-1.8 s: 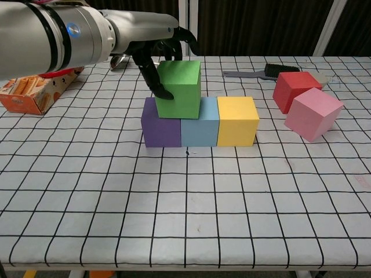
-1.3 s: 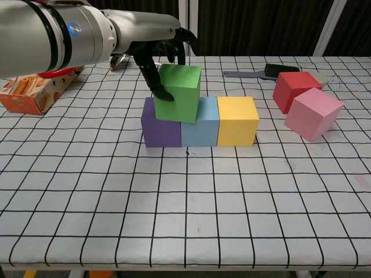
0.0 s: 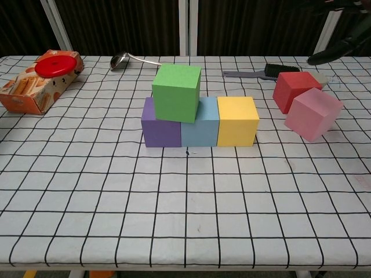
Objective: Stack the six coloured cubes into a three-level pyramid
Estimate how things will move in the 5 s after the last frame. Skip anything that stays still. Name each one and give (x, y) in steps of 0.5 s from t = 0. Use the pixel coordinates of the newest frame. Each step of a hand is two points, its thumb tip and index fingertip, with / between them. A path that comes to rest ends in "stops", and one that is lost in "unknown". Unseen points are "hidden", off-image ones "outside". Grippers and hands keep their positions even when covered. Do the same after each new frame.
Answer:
green cube: (177, 92) (177, 92) (177, 92) (175, 87) (171, 83) (173, 86) (176, 90) stops
right robot hand: (309, 61)/(296, 12) (231, 76)/(221, 33) (191, 89)/(187, 52) (182, 84)/(179, 60) (180, 79)/(174, 56) (183, 82)/(173, 59) (186, 87)/(174, 62) (185, 86)/(174, 62) (184, 86)/(174, 61) (184, 88)/(174, 63) (183, 89)/(174, 65)

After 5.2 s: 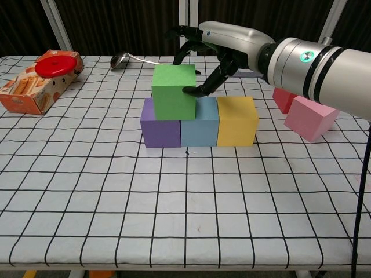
red cube: (296, 93) (296, 93) (296, 93) (296, 93) (296, 93) (296, 93) (295, 91) (294, 81) (285, 45) (279, 28) (251, 52)
right robot hand: (183, 90)/(174, 65) (189, 90)/(177, 44) (237, 74)/(225, 28) (289, 69)/(279, 28) (295, 83)/(284, 44) (293, 90)/(280, 59) (295, 89)/(284, 68) (293, 79)/(288, 60) (288, 40)/(287, 19) (294, 14)/(288, 2) (268, 44)/(262, 26)

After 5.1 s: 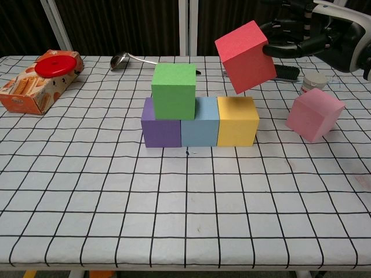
red cube: (245, 57) (228, 68) (216, 74) (222, 81) (228, 86) (236, 89) (235, 90) (235, 90) (235, 90) (233, 85) (227, 81)
right robot hand: (263, 50)/(257, 31) (245, 61)/(239, 42) (233, 68)/(228, 50) (238, 76)/(234, 57) (244, 80)/(238, 59) (251, 81)/(237, 52) (265, 72)/(244, 38) (272, 65)/(240, 30) (248, 83)/(223, 49) (242, 82)/(226, 58) (234, 78)/(220, 53)

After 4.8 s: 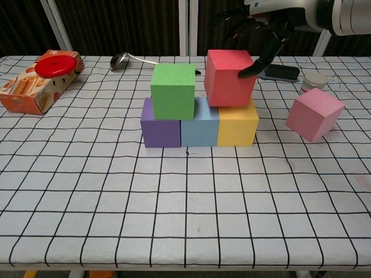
red cube: (230, 78) (222, 86) (216, 90) stops
right robot hand: (238, 75)/(224, 50) (229, 83)/(215, 59) (222, 87)/(209, 63) (224, 89)/(211, 64) (222, 88)/(210, 63) (220, 88)/(209, 63) (218, 89)/(208, 64) (218, 90)/(209, 65) (221, 93)/(205, 55) (227, 73)/(208, 28) (257, 32)/(239, 4)

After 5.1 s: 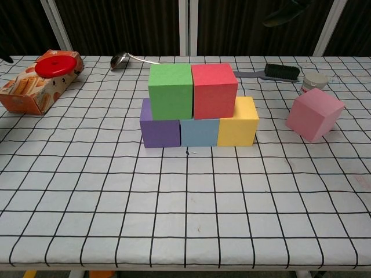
left robot hand: (12, 61)/(15, 29) (80, 79)/(84, 48) (119, 89)/(123, 59) (133, 91)/(137, 62) (142, 90)/(146, 61) (147, 90)/(152, 62) (151, 91)/(155, 62) (143, 88)/(147, 60) (128, 106)/(133, 77) (130, 119)/(134, 91) (139, 121)/(144, 93)
right robot hand: (264, 23)/(246, 0) outside (337, 1)/(328, 0) (342, 3)/(331, 0) (344, 6)/(333, 0) (347, 8)/(337, 0) (352, 8)/(341, 0) (354, 8)/(343, 0) (355, 10)/(343, 0) (356, 13)/(344, 0) (357, 17)/(345, 0)

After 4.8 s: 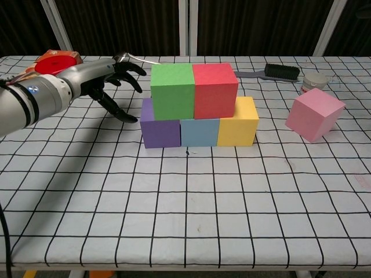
pink cube: (315, 115) (315, 115) (315, 115) (315, 115) (315, 115) (315, 115) (315, 115) (315, 114) (302, 62) (279, 2) (224, 10)
left robot hand: (137, 120)/(141, 92) (142, 122)/(147, 93) (142, 121)/(148, 93) (107, 102)/(111, 71) (28, 72)/(31, 40) outside outside outside outside outside outside
right robot hand: (356, 15)/(345, 0) (357, 18)/(345, 0) (357, 21)/(346, 0) outside outside (356, 79)/(322, 31) (353, 100)/(313, 56) (334, 115)/(306, 84) outside outside (230, 5)/(219, 0)

